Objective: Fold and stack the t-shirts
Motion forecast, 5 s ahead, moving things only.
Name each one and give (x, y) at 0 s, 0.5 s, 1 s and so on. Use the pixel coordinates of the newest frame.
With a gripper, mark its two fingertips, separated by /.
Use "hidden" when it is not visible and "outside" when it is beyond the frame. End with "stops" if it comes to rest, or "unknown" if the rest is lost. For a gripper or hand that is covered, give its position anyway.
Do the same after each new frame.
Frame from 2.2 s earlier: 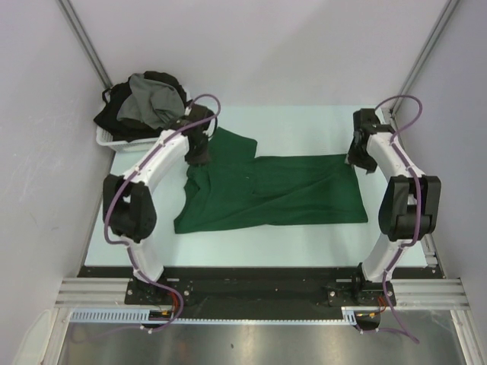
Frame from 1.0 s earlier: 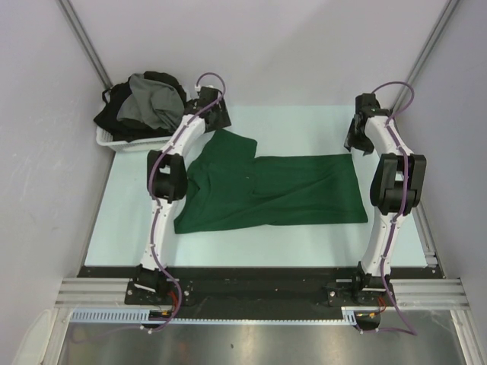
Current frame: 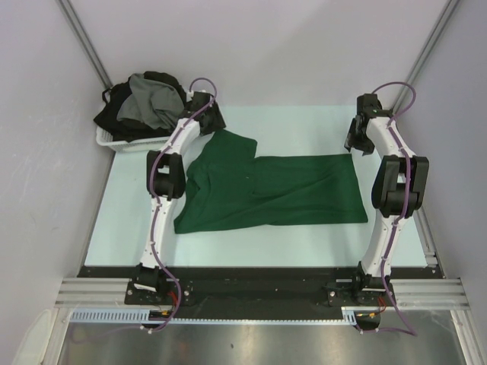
robot's left gripper: (212, 132)/(224, 127) (216, 134)/(222, 131) (220, 135)/(220, 135) (222, 143)/(222, 143) (221, 143)/(221, 143) (219, 141)/(219, 141) stops
robot's right gripper: (352, 151)/(364, 154) (352, 150)/(363, 153) (351, 152)/(362, 155) (349, 154)/(360, 157) (347, 155)/(358, 159) (346, 153)/(355, 156) (349, 152)/(350, 152) (346, 151)/(352, 152) (350, 155)/(356, 157) (352, 156)/(352, 156) (350, 155)/(350, 155)

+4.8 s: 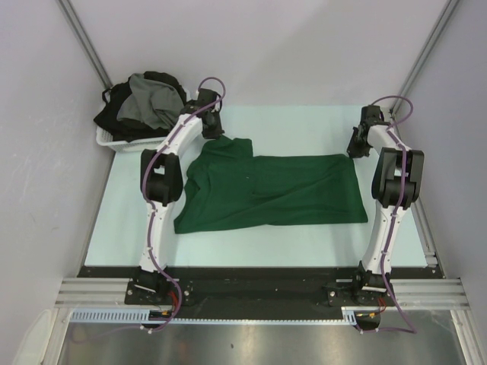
robot's left gripper: (219, 138)/(219, 138) (216, 134)/(216, 134) (214, 136)/(214, 136) (215, 135)/(215, 135) (216, 135)/(216, 135) (216, 135)/(216, 135) (217, 136)/(217, 136) (211, 136)/(211, 136) (202, 145)/(202, 145) (194, 158)/(194, 158) (190, 168)/(190, 168)
robot's right gripper: (351, 157)/(351, 157) (351, 145)/(351, 145) (351, 153)/(355, 154) (351, 157)/(357, 159) (349, 155)/(354, 157) (349, 155)/(349, 155) (349, 156)/(349, 156) (352, 150)/(352, 150) (358, 153)/(358, 153) (360, 157)/(360, 157) (363, 160)/(363, 160)

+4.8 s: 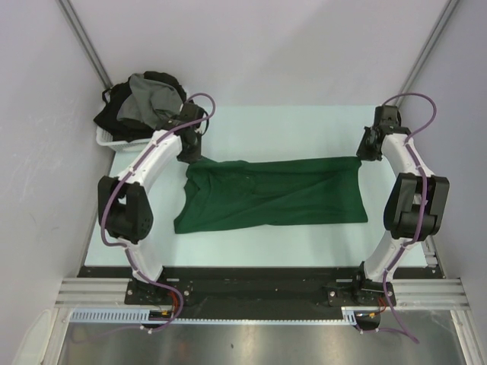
dark green t-shirt: (269, 194) (269, 198) (269, 200) (268, 203) stops
robot's left gripper: (192, 162)/(192, 162) (187, 174)/(187, 174) (186, 189)/(186, 189) (188, 196)/(188, 196) (185, 208)/(185, 208) (185, 213)/(185, 213) (179, 202)/(192, 201) (194, 188)/(204, 188) (206, 178)/(220, 178) (207, 179)/(223, 180) (211, 167)/(222, 167)
robot's right gripper: (361, 158)/(361, 158) (363, 165)/(363, 165) (363, 178)/(363, 178) (365, 186)/(365, 186) (367, 194)/(367, 194) (365, 201)/(369, 203) (365, 185)/(383, 192) (356, 178)/(357, 178) (340, 173)/(357, 177) (334, 175)/(356, 180) (321, 170)/(326, 170)

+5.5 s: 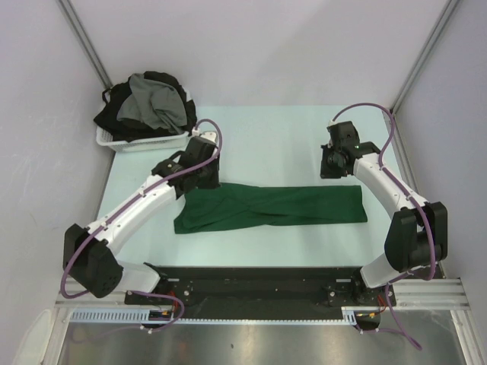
dark green t-shirt: (268, 206) (268, 206) (268, 206) (268, 206) (268, 205) (268, 203) (271, 193) (273, 187) stops
robot's left gripper: (218, 182)/(218, 182) (220, 198)/(220, 198) (216, 207)/(216, 207) (220, 206)/(220, 206) (218, 202)/(218, 202) (219, 199)/(219, 199) (223, 182)/(223, 182) (228, 165)/(228, 165) stops
robot's right gripper: (323, 176)/(323, 176) (326, 192)/(326, 192) (328, 189)/(328, 189) (330, 188)/(330, 188) (331, 189)/(331, 189) (331, 189)/(331, 189) (333, 199)/(333, 199) (331, 208)/(331, 208) (322, 218)/(322, 218) (324, 195)/(324, 195) (336, 207)/(336, 207)

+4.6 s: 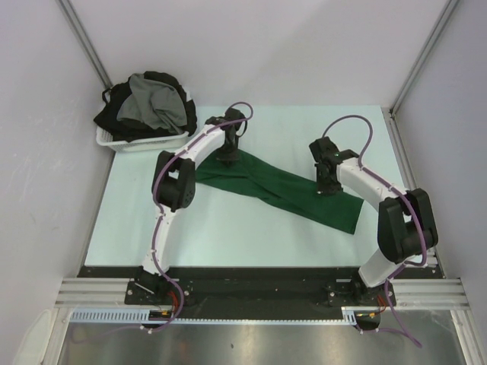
robot's left gripper: (228, 165)/(228, 165) (226, 164)/(226, 164) (225, 165)/(225, 165) (228, 167)/(228, 167) (229, 166)/(229, 166) (229, 166)/(229, 166) (230, 164)/(230, 164) (235, 157)/(235, 157) (248, 143)/(248, 143) (253, 142)/(254, 141) (240, 117)/(245, 117)
robot's right gripper: (328, 194)/(328, 194) (336, 209)/(336, 209) (334, 211)/(334, 211) (333, 212)/(333, 212) (328, 215)/(328, 215) (323, 218)/(323, 218) (304, 228)/(304, 228) (294, 235)/(294, 235) (288, 239)/(288, 239) (281, 228)/(284, 227) (288, 179)/(288, 178)

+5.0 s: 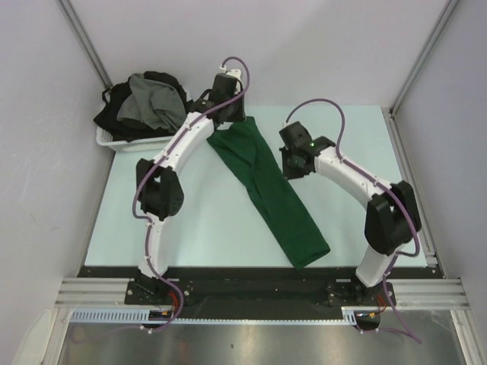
dark green t-shirt: (271, 190) (271, 190) (271, 190) (272, 189) (274, 187) (282, 180) (286, 176) (289, 176) stops
robot's left gripper: (240, 117)/(244, 117) (219, 149)/(219, 149) (209, 164)/(209, 164) (209, 170)/(209, 170) (210, 172)/(210, 172) (211, 173)/(211, 173) (217, 173)/(217, 173) (219, 174)/(219, 174) (223, 174)/(226, 175) (232, 168)/(236, 168) (249, 159)/(252, 159)
robot's right gripper: (288, 178)/(288, 178) (259, 140)/(259, 140) (254, 150)/(254, 150) (261, 146)/(261, 146) (263, 145)/(263, 145) (288, 136)/(288, 136) (290, 136)/(290, 136) (297, 137)/(297, 137) (298, 136)/(314, 138) (307, 131)/(314, 132) (294, 145)/(294, 145)

